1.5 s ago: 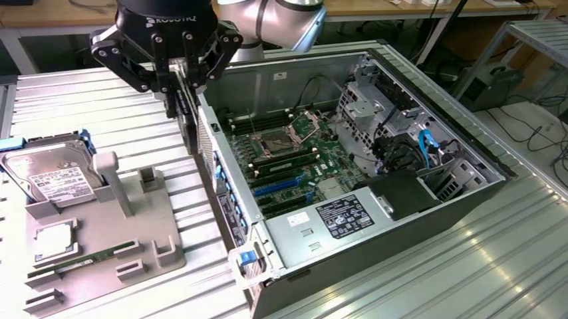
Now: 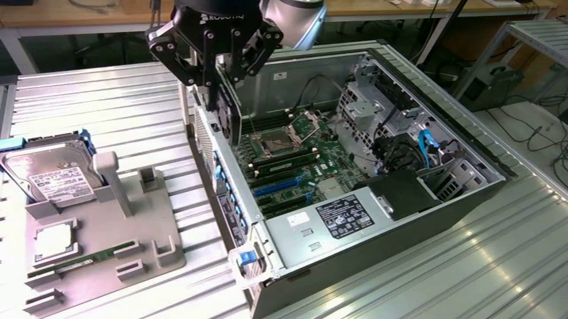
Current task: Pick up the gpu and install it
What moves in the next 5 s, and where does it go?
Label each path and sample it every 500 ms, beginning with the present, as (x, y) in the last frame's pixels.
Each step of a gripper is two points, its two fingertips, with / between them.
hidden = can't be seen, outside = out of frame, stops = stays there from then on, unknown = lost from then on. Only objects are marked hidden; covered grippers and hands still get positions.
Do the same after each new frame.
green graphics card with black fan: (225, 102) (231, 101) (237, 100) (243, 98) (252, 97) (259, 95) (267, 93) (274, 92) (281, 90) (290, 88) (299, 87)
gripper: (227, 104)/(213, 107) (232, 103)/(218, 106) (238, 102)/(224, 105) (244, 101)/(230, 104) (253, 99)/(239, 102) (260, 98)/(247, 101) (266, 97)/(253, 100) (273, 96)/(260, 99) (280, 95)/(268, 98) (292, 93)/(280, 96) (299, 92)/(287, 94)

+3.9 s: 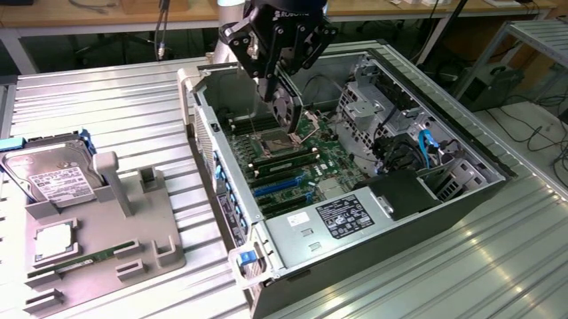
green graphics card with black fan: (280, 90) (288, 89) (297, 87) (305, 86) (312, 84) (320, 82) (327, 81) (333, 79) stops
gripper: (279, 95)/(267, 98) (289, 94)/(277, 96) (297, 92)/(285, 95) (304, 91)/(292, 94) (312, 90)/(300, 92) (319, 88)/(308, 91) (328, 87)/(317, 89) (335, 86)/(324, 88) stops

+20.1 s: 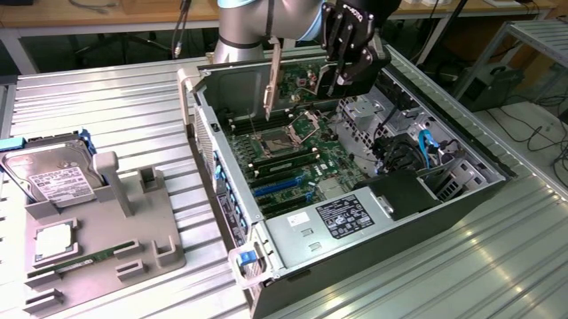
green graphics card with black fan: (318, 80) (317, 81) (317, 83) (316, 85) (315, 87) (315, 89) (314, 90) (313, 92) stops
gripper: (329, 86)/(335, 94) (329, 88)/(334, 96) (328, 90)/(333, 99) (327, 92)/(333, 100) (327, 93)/(332, 101) (326, 94)/(332, 102) (326, 96)/(331, 104) stops

